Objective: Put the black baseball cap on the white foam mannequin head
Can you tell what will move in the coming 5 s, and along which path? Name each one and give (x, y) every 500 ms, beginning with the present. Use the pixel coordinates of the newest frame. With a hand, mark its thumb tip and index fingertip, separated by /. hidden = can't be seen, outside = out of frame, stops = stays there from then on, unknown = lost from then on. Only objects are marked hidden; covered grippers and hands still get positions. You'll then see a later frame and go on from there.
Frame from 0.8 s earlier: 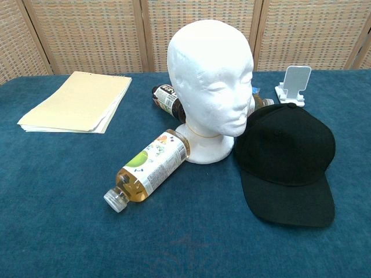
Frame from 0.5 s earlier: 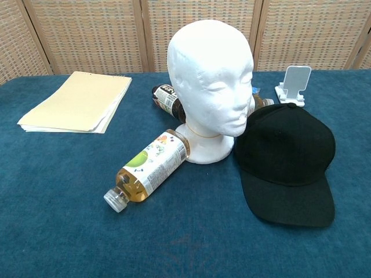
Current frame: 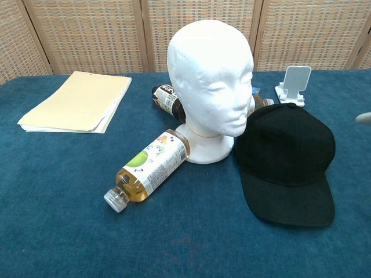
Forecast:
black baseball cap: (286, 163) (286, 163) (286, 163) (285, 162) (283, 151) (283, 124) (279, 117) (272, 112) (268, 106) (283, 94) (319, 56)
silver robot hand: (370, 180)/(357, 119) (345, 220)/(294, 164) (326, 239)/(264, 188) (311, 233)/(260, 190) (307, 213)/(265, 178) (319, 166)/(287, 134) (312, 156)/(283, 129) (297, 150)/(268, 124) (292, 135)/(268, 118) (315, 107)/(294, 94) outside

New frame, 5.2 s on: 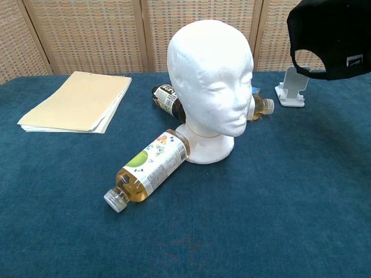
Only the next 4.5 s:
black baseball cap: (337, 35) (341, 0) (274, 0) (229, 2) (221, 15) (218, 34) (217, 52) (219, 54) stops
silver robot hand: outside outside outside outside (274, 18)/(246, 10) (270, 50)/(239, 35) (264, 76)/(235, 61) (267, 81)/(237, 66) (302, 86)/(240, 30) outside

